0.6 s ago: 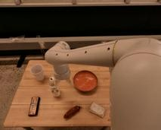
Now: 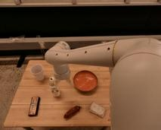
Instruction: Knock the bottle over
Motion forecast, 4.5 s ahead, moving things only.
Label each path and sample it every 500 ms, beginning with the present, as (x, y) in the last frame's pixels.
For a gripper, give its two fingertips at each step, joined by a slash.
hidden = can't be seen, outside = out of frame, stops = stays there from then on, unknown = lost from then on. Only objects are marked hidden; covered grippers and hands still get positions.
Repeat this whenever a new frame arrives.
robot gripper: (57, 85)/(71, 85) (57, 85)/(71, 85) (56, 85)/(71, 84) (56, 84)/(70, 84) (55, 83)/(70, 83) (53, 82)/(69, 82) (52, 81)/(68, 80) (51, 79)/(66, 79) (51, 78)/(66, 78) (51, 78)/(66, 77)

